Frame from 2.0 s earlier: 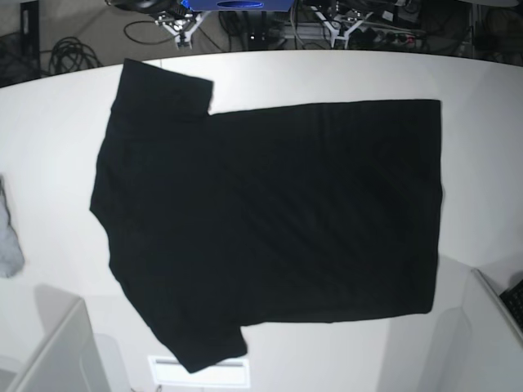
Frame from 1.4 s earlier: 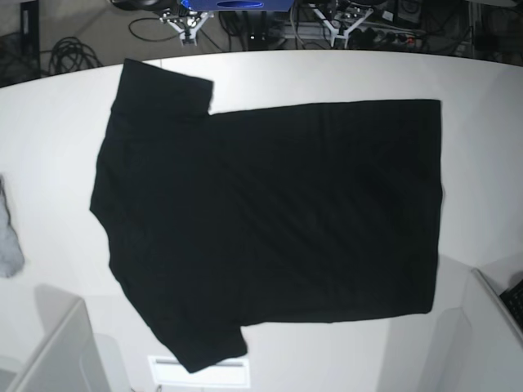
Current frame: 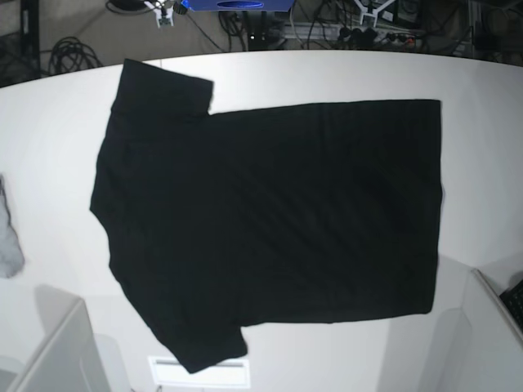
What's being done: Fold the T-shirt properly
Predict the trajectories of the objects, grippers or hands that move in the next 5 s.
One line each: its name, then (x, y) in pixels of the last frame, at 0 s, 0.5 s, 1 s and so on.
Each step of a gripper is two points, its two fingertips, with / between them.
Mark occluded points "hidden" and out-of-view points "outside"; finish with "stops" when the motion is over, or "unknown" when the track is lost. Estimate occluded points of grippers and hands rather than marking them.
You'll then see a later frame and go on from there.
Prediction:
robot's left gripper: outside outside outside (429, 9)/(429, 9) (450, 68)/(450, 68) (462, 89)/(442, 90) (463, 102)/(440, 104) (466, 115)/(447, 121) (459, 111)/(443, 120) (438, 120)/(424, 129) (419, 118)/(419, 119)
robot's right gripper: outside outside outside (99, 30)/(99, 29) (111, 110)/(110, 110) (127, 137)/(102, 124) (119, 123)/(101, 110) (137, 116)/(120, 106) (130, 107)/(130, 107) stops

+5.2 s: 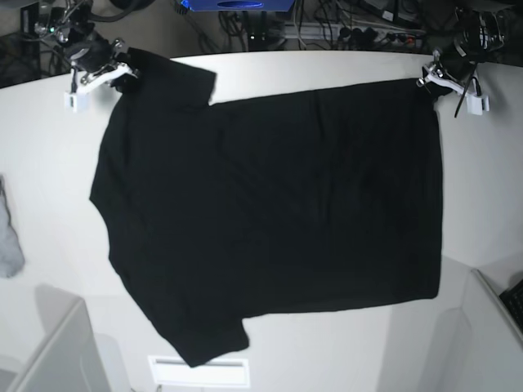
black T-shirt: (263, 202) (268, 195) (271, 198) (272, 211) (273, 224) (275, 232) stops
robot's left gripper: (420, 106)/(420, 106) (432, 103)/(431, 103) (431, 124)/(431, 124) (447, 144)/(446, 144) (446, 162)/(445, 162) (453, 181)/(452, 181) (450, 194)/(449, 194) (444, 206)/(444, 207) (441, 212)/(434, 220) (476, 234)/(453, 252) (483, 150)/(461, 171)
robot's right gripper: (129, 98)/(129, 97) (129, 96)/(128, 96) (127, 128)/(126, 128) (108, 161)/(107, 161) (108, 192)/(107, 191) (132, 218)/(131, 218) (138, 230)/(137, 230) (146, 241)/(145, 240) (151, 244)/(137, 237) (73, 245)/(60, 233) (94, 173)/(80, 151)

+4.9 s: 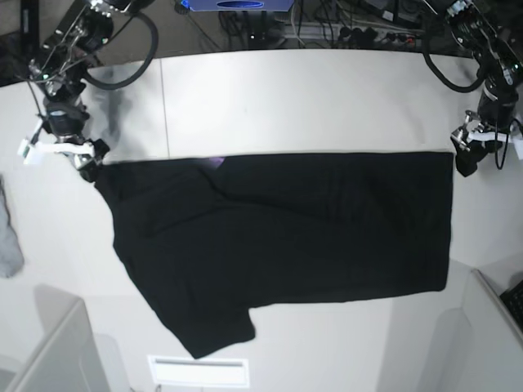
black T-shirt: (275, 234) (275, 234) (275, 234) (272, 221) (268, 194) (270, 177) (272, 162) (274, 151) stops
robot's left gripper: (487, 155)/(463, 175) (463, 148)/(448, 171) (458, 163)/(446, 180) (451, 163)/(450, 164) (457, 132)/(456, 133) (460, 111)/(459, 111) (461, 87)/(460, 88) (486, 71)/(472, 81) outside/(519, 141) (521, 186)/(495, 200) (486, 224)/(456, 230)
robot's right gripper: (86, 181)/(71, 159) (115, 173)/(104, 151) (120, 195)/(112, 174) (106, 166)/(106, 166) (101, 129)/(101, 129) (101, 106)/(101, 105) (103, 94)/(103, 94) (98, 99)/(89, 87) (52, 148)/(42, 136) (85, 212)/(70, 201) (131, 266)/(110, 253)

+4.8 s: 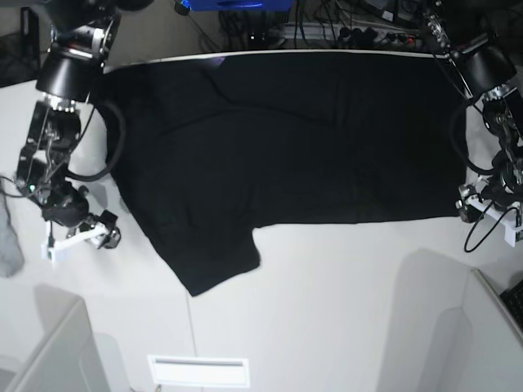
robot's left gripper: (492, 210)/(463, 218) (486, 219)/(456, 218) (498, 204)/(468, 204) (491, 198)/(463, 202) (472, 214)/(446, 220) (458, 225)/(438, 229) (447, 224)/(446, 224) (465, 236)/(464, 236) (461, 230)/(460, 230) (473, 233)/(472, 233) (476, 218)/(475, 218)
robot's right gripper: (112, 249)/(94, 236) (151, 267)/(130, 256) (167, 261)/(151, 257) (163, 255)/(163, 255) (164, 255)/(164, 255) (163, 253)/(162, 253) (162, 254)/(162, 254) (156, 257)/(155, 256) (144, 266)/(143, 266) (150, 249)/(149, 249) (137, 242)/(137, 242)

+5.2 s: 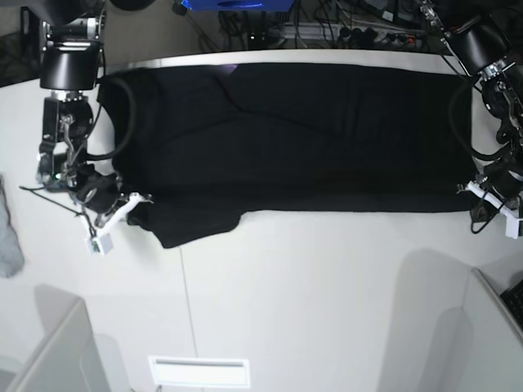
black T-shirt: (282, 141) (281, 134) (282, 125) (282, 117) (284, 114) (288, 112) (287, 122) (286, 132) (281, 151) (279, 161) (279, 161)
robot's left gripper: (475, 221)/(474, 221) (483, 199)/(481, 199) (489, 175)/(487, 175) (486, 160)/(485, 160) (483, 137)/(482, 137) (485, 134)/(484, 133) (511, 138)/(488, 136) (452, 114)/(452, 114) (440, 164)/(440, 164) (501, 174)/(501, 174) (510, 130)/(472, 137)
robot's right gripper: (141, 228)/(141, 228) (134, 221)/(133, 221) (127, 200)/(126, 199) (123, 169)/(122, 169) (137, 128)/(137, 128) (139, 120)/(138, 120) (128, 132)/(116, 130) (148, 135)/(148, 135) (135, 178)/(135, 178) (130, 199)/(129, 199) (144, 173)/(144, 173)

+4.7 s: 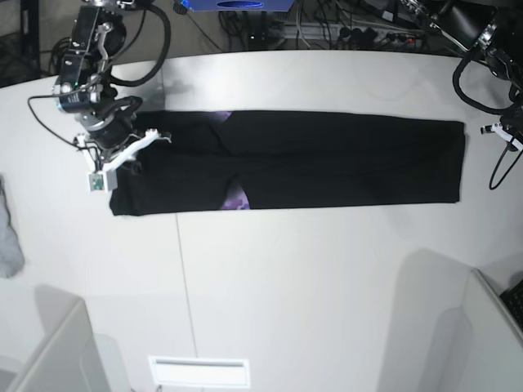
black T-shirt: (279, 161) (279, 161) (279, 161) (282, 160) (298, 158) (301, 159) (277, 159) (265, 158) (260, 158) stops
robot's left gripper: (514, 148)/(508, 149) (491, 134)/(455, 142) (505, 155)/(466, 160) (453, 170)/(417, 172) (446, 162)/(444, 162) (462, 178)/(459, 177) (376, 180)/(373, 179) (308, 177)/(305, 176) (302, 170)/(299, 168) (303, 177)/(282, 165) (254, 175)/(221, 151)
robot's right gripper: (142, 180)/(142, 180) (145, 172)/(145, 172) (180, 162)/(180, 163) (180, 161)/(180, 161) (180, 156)/(180, 156) (147, 165)/(147, 165) (121, 173)/(120, 172) stops

